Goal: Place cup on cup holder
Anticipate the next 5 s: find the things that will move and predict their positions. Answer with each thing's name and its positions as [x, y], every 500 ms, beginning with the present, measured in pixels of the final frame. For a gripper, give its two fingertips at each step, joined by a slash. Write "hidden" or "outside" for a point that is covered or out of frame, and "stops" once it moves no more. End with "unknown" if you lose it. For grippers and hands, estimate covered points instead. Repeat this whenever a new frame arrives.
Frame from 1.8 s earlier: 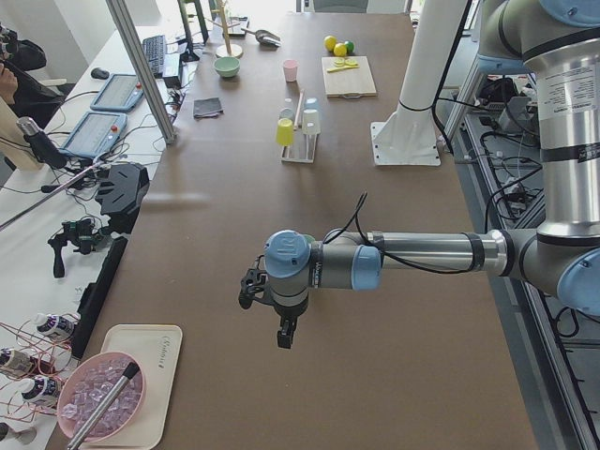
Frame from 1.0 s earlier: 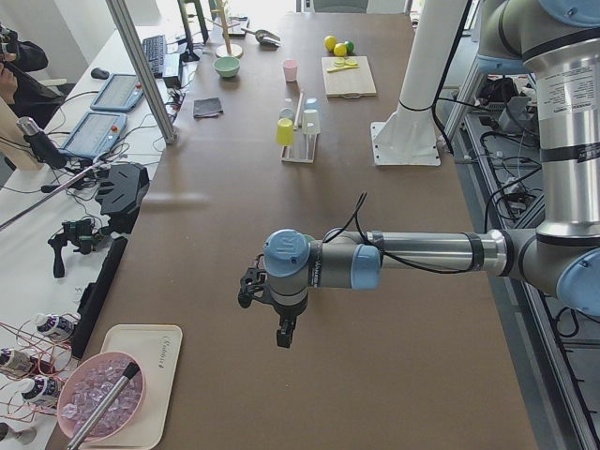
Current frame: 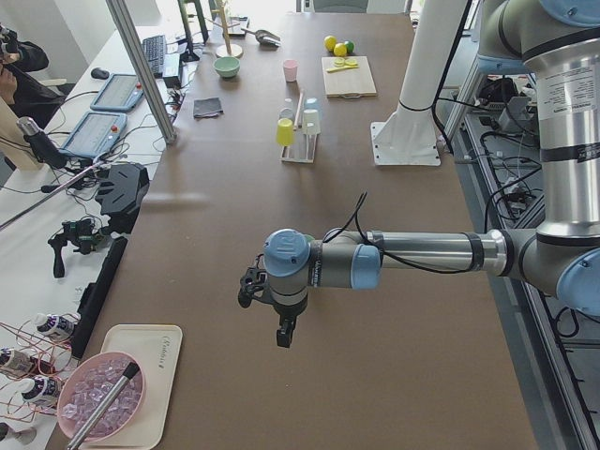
robot's left gripper: [287, 340]/[295, 306] [286, 339]/[295, 306] [285, 339]/[293, 306] [286, 340]/[294, 306] [285, 338]/[294, 305] [273, 324]/[282, 292] [240, 293]/[250, 263] [246, 281]/[257, 255] [254, 273]/[266, 249] [255, 268]/[265, 245] [265, 265]/[273, 244]
robot's right gripper: [307, 8]/outside [307, 8]/[306, 0] [306, 9]/[306, 1] [304, 14]/[303, 5] [295, 23]/[292, 14] [292, 32]/[288, 23] [292, 39]/[285, 30] [282, 48]/[272, 38] [281, 61]/[269, 52] [288, 70]/[273, 65] [294, 76]/[278, 72]

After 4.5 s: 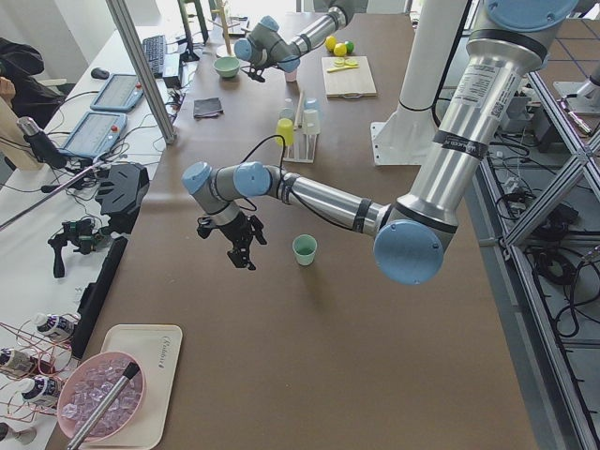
robot's left gripper: [256, 268]/[265, 244] [266, 265]/[274, 244] [276, 267]/[283, 245] [281, 264]/[287, 243] [285, 264]/[292, 243] [291, 266]/[297, 245] [295, 267]/[300, 245] [301, 267]/[305, 246] [303, 267]/[307, 246] [305, 267]/[309, 248] [311, 261]/[315, 245]
robot's right gripper: [288, 71]/[274, 65] [294, 76]/[278, 72] [296, 76]/[280, 73] [297, 75]/[281, 73] [297, 74]/[281, 72] [299, 72]/[282, 70] [300, 71]/[284, 69] [302, 70]/[285, 68] stops

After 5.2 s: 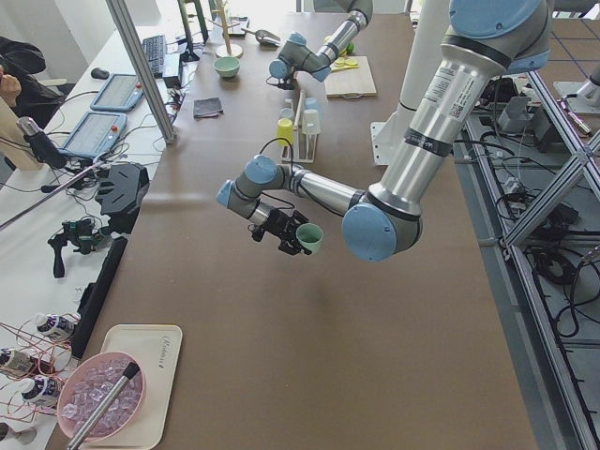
green cup: [309, 238] [296, 227] [281, 217] [264, 211] [260, 191] [264, 164] [268, 133] [276, 103] [297, 96] [302, 98] [306, 100]
pink cup: hidden hidden hidden hidden hidden hidden [288, 62] [280, 44] [276, 35] [269, 37] [263, 39]
robot's left gripper: [311, 254]/[316, 238] [293, 244]/[302, 230] [275, 228]/[287, 216] [252, 224]/[265, 214] [234, 209]/[249, 200] [246, 172]/[259, 164] [253, 132]/[267, 124] [264, 104]/[279, 96] [292, 97]/[306, 89] [301, 102]/[314, 94] [300, 100]/[313, 93]
robot's right gripper: [303, 67]/[287, 65] [304, 66]/[287, 64] [304, 66]/[288, 64] [304, 66]/[288, 64] [302, 66]/[288, 64] [301, 66]/[289, 64] [297, 62]/[285, 59] [289, 43]/[278, 40] [287, 37]/[276, 33] [278, 41]/[267, 38] [273, 46]/[260, 43]

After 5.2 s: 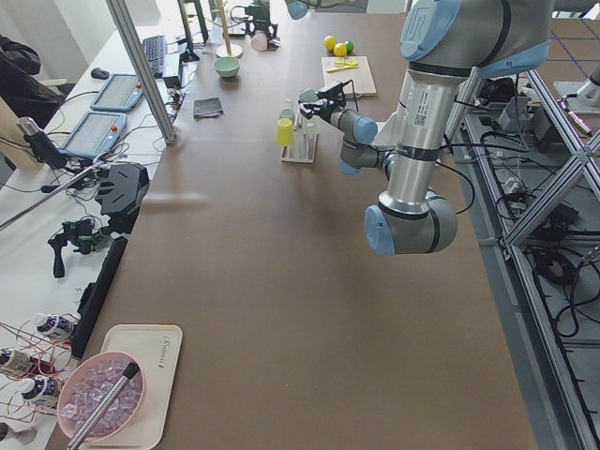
green cup: [308, 101] [308, 105] [307, 109] [306, 110] [306, 111] [306, 112] [308, 124] [310, 134] [310, 134] [310, 134] hidden
pink cup: [260, 40] [254, 36] [249, 32] [255, 37] [265, 46] [275, 54] [278, 70] [281, 83] [283, 86] [285, 90] [286, 92]
robot's left gripper: [299, 102]/[312, 95] [297, 106]/[311, 99] [297, 109]/[310, 102] [297, 108]/[310, 101] [296, 109]/[310, 102] [296, 112]/[309, 105] [295, 112]/[309, 106] [295, 116]/[313, 107] [293, 116]/[312, 108] [274, 113]/[292, 104] [246, 122]/[264, 114]
robot's right gripper: [268, 49]/[255, 47] [261, 51]/[248, 48] [255, 44]/[242, 39] [258, 45]/[245, 41] [278, 55]/[263, 53] [282, 68]/[268, 67] [286, 82]/[271, 81] [289, 92]/[273, 91] [292, 97]/[277, 96] stops

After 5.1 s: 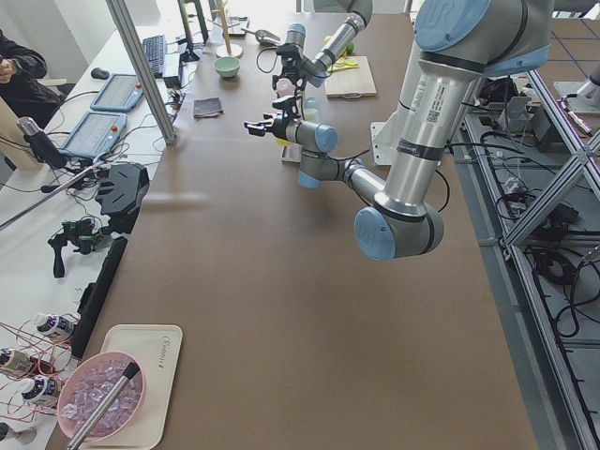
pink cup: [286, 92] [288, 101] [289, 108] stops
robot's left gripper: [245, 125]/[262, 118] [229, 138]/[246, 132] [217, 169]/[234, 163] [209, 185]/[228, 178] [207, 229]/[225, 216] [233, 319]/[244, 293] [268, 376]/[271, 340] [279, 361]/[274, 325] [279, 328]/[270, 294] [282, 326]/[278, 293] [290, 338]/[288, 304]
robot's right gripper: [294, 100]/[279, 100] [297, 98]/[277, 98] [298, 96]/[277, 97] [291, 82]/[271, 85] [274, 68]/[256, 71] [255, 59]/[244, 60] [260, 69]/[256, 63] [282, 65]/[279, 56] [286, 38]/[285, 30] [294, 22]/[297, 13] [301, 15]/[307, 7]

